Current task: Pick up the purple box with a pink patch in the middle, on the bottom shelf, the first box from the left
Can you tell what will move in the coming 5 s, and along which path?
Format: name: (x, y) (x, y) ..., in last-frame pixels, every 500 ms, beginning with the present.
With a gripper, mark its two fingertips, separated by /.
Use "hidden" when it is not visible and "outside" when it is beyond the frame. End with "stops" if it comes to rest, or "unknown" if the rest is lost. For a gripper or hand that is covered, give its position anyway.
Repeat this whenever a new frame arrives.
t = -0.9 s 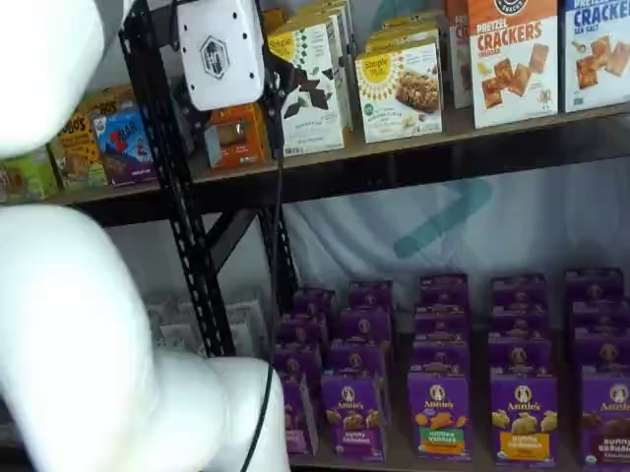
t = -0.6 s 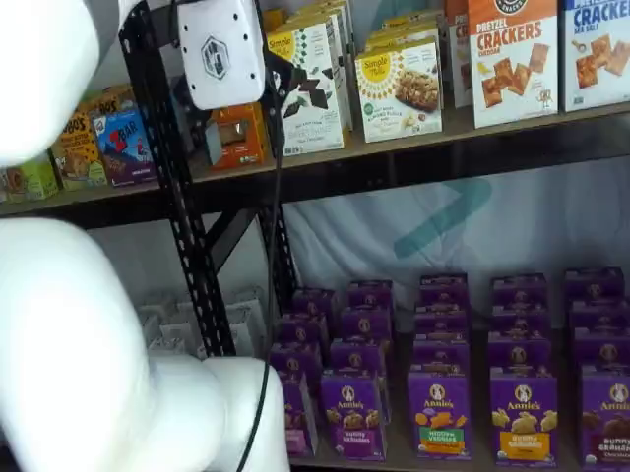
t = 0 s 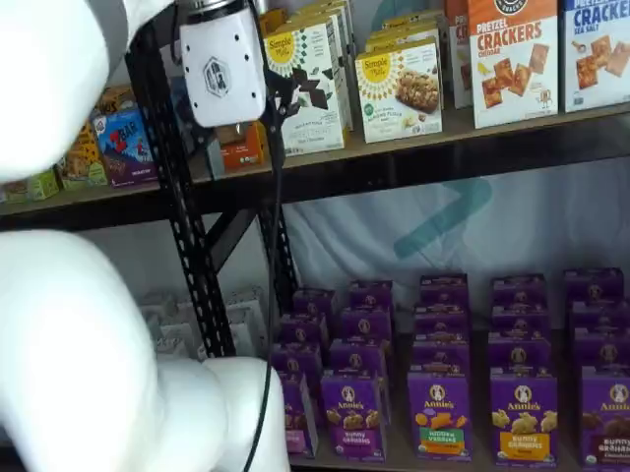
gripper: (220, 170)/(276, 165) (225, 206)/(278, 200) (231, 242)/(282, 239) (239, 268)/(287, 266) (245, 293)/(292, 293) (258, 336)/(302, 335) (260, 376)/(303, 377) (257, 407)/(298, 411) (259, 423)/(299, 424) (262, 426)/(300, 426) (259, 417)/(295, 418)

